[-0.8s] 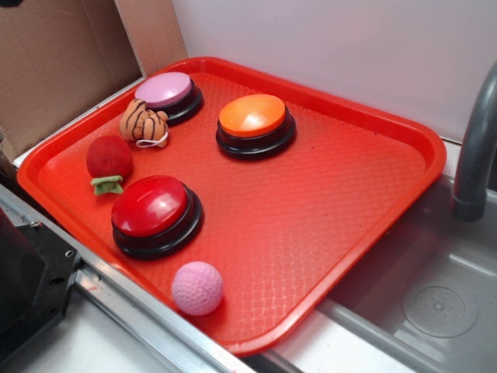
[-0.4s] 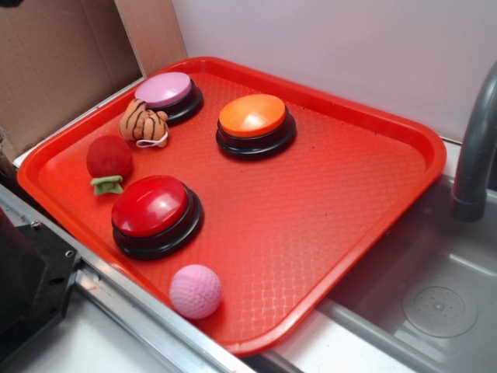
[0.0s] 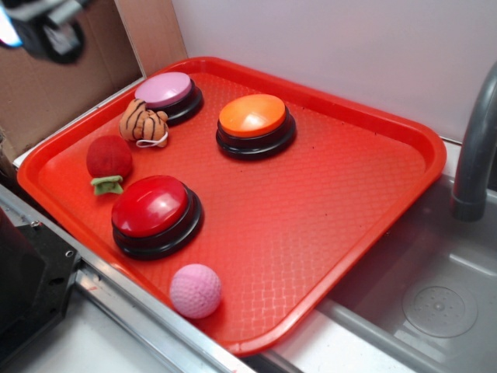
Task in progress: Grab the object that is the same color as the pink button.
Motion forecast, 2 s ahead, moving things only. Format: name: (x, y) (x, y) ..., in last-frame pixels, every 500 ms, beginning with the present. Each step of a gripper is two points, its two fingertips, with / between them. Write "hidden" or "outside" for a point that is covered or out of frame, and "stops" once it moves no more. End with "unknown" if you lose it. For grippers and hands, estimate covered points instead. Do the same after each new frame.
pink dimpled ball: (196, 291) (196, 291) (196, 291) (199, 298) (178, 253)
robot's right gripper: (35, 50)/(79, 61) (130, 163)/(188, 181) (166, 252)/(225, 278) (178, 292)/(235, 321) (175, 246)/(214, 261)

